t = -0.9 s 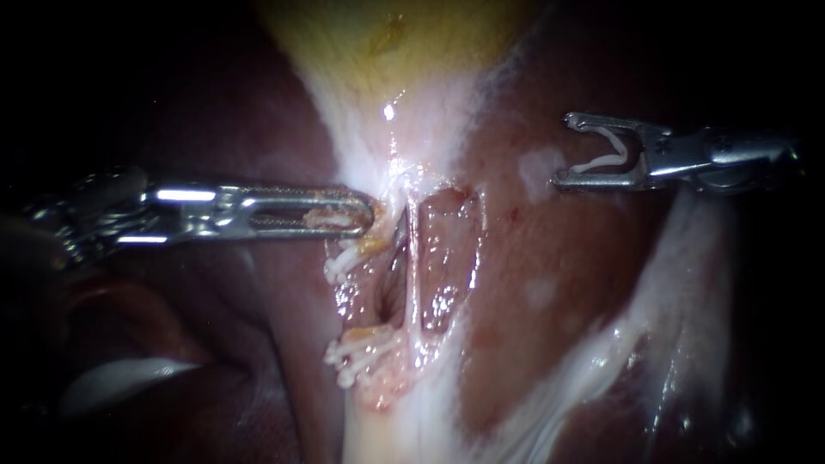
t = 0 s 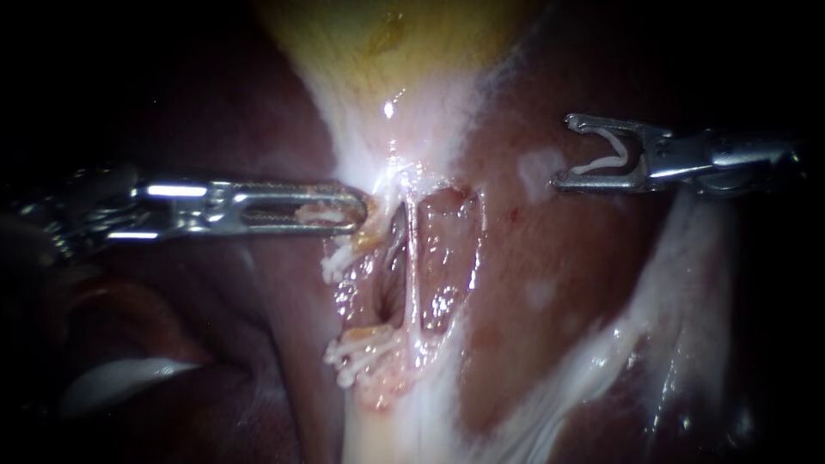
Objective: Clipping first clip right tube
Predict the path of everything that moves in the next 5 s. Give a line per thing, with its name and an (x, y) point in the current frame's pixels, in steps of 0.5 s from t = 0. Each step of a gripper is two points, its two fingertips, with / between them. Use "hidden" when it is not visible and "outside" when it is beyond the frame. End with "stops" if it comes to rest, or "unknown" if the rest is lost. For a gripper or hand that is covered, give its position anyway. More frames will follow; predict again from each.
white surgical clip: (603, 150) (603, 151) (603, 159) (563, 198) (505, 241) (467, 260) (439, 275) (417, 288) (399, 304) (398, 318) (401, 317)
thin pink tube: (412, 267) (403, 264) (399, 263) (398, 263) (398, 263) (398, 263) (397, 263) (397, 263) (393, 266) (392, 269) (400, 263)
left gripper: (369, 205)/(366, 217) (327, 176)/(325, 189) (308, 164)/(306, 177) (307, 164)/(304, 177) (308, 165)/(306, 178) stops
right gripper: (566, 121)/(552, 183) (564, 123)/(550, 185) (563, 130)/(553, 194) (518, 168)/(513, 237) (461, 213)/(455, 282) (427, 234)/(418, 299) (402, 249)/(392, 311) (379, 265)/(372, 326) (357, 286)/(357, 347) (350, 305)/(359, 359) (361, 309)/(364, 333)

